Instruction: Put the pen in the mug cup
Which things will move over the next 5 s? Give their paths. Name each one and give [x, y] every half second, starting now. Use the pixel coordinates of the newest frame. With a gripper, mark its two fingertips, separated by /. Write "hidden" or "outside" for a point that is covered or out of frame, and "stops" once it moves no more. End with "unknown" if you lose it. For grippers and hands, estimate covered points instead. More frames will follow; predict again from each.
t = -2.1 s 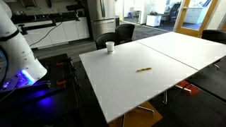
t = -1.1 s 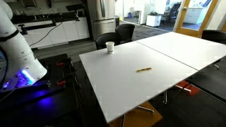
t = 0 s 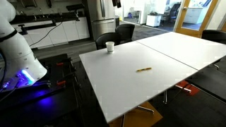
gripper: [120, 7]/[115, 6] [126, 21]/[122, 18] [126, 30]/[122, 27] [126, 31]/[122, 27] [137, 40]/[132, 36] [144, 50]/[139, 45] [146, 57]/[140, 51] [147, 62]/[141, 56] [146, 66]/[141, 60] [147, 68]/[142, 62] [148, 70]/[143, 63]

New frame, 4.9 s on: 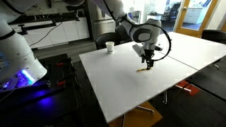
yellow pen: [144, 69] [144, 69] [144, 69] [144, 67] [144, 63] [142, 56] [139, 50] [137, 48] [139, 47] stops
gripper: [148, 69]/[143, 63] [148, 70]/[144, 65] [147, 68]/[146, 67] [147, 68]/[147, 67] [149, 63]/[148, 62] [146, 56]/[145, 55] [143, 49]/[142, 49] [141, 47]/[140, 47] [142, 47]/[141, 47] [145, 45]/[144, 45] [142, 45]/[141, 45]

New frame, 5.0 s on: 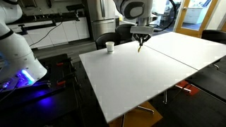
yellow pen: [140, 48] [140, 48] [140, 43] [136, 38] [124, 37] [118, 33] [113, 32] [109, 33] [107, 35] [107, 35] [108, 37]
gripper: [142, 45]/[141, 45] [142, 45]/[141, 45] [141, 40]/[139, 40] [135, 34]/[134, 34] [123, 34]/[122, 34] [118, 30]/[117, 30] [113, 29]/[113, 30] [109, 31]/[108, 31] [107, 33]/[106, 33] [107, 32]/[107, 33] [107, 35]/[106, 35]

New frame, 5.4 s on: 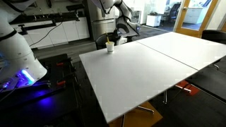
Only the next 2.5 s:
yellow pen: [108, 38] [110, 41] [109, 46] stops
gripper: [107, 36]/[107, 36] [110, 37]/[108, 38] [114, 36]/[108, 37] [119, 32]/[112, 35] [127, 27]/[119, 30] [137, 23]/[127, 26]

